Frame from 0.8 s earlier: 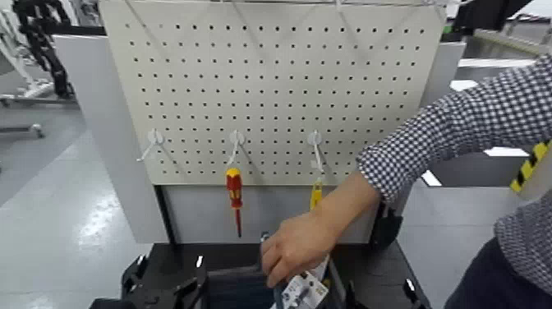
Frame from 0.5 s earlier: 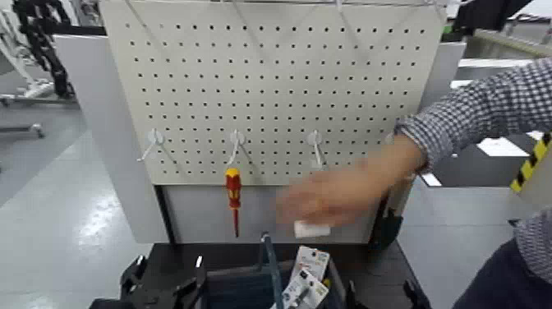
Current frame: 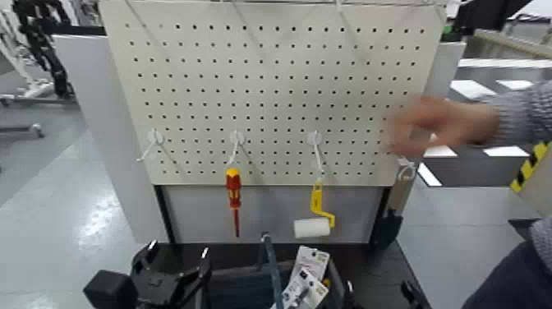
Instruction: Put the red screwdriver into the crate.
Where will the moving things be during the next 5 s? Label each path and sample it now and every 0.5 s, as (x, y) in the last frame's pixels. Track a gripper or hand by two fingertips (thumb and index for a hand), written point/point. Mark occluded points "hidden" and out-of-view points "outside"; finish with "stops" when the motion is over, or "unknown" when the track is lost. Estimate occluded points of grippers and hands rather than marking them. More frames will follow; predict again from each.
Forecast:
red screwdriver: (235, 199) (236, 199) (236, 199) (236, 199) (235, 199) (238, 199) (236, 200) (232, 201) (228, 207) (227, 229) (238, 261)
human hand: (405, 154)/(386, 150) (536, 182)/(526, 174) outside outside outside outside outside outside outside outside outside
robot's left gripper: (158, 242)/(209, 249) (165, 213)/(210, 225) (190, 196)/(227, 212) (215, 184)/(247, 204) (229, 177)/(255, 196) (242, 182)/(251, 188) (242, 183)/(249, 188) (240, 182)/(247, 187) (232, 187)/(240, 191) (230, 209)/(236, 212) (242, 247)/(248, 250)

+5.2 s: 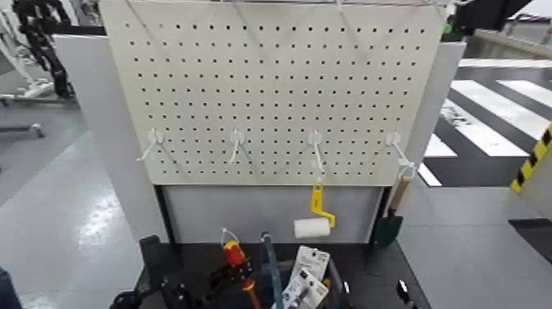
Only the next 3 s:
red screwdriver: (242, 273) (251, 281) (259, 298) (238, 300) (218, 305) stops
robot's left gripper: (247, 258)/(252, 260) (257, 270)/(262, 272) (248, 259)/(264, 268) (221, 234)/(243, 249) (169, 221)/(209, 230) (143, 241)/(194, 244) (151, 264)/(204, 267)

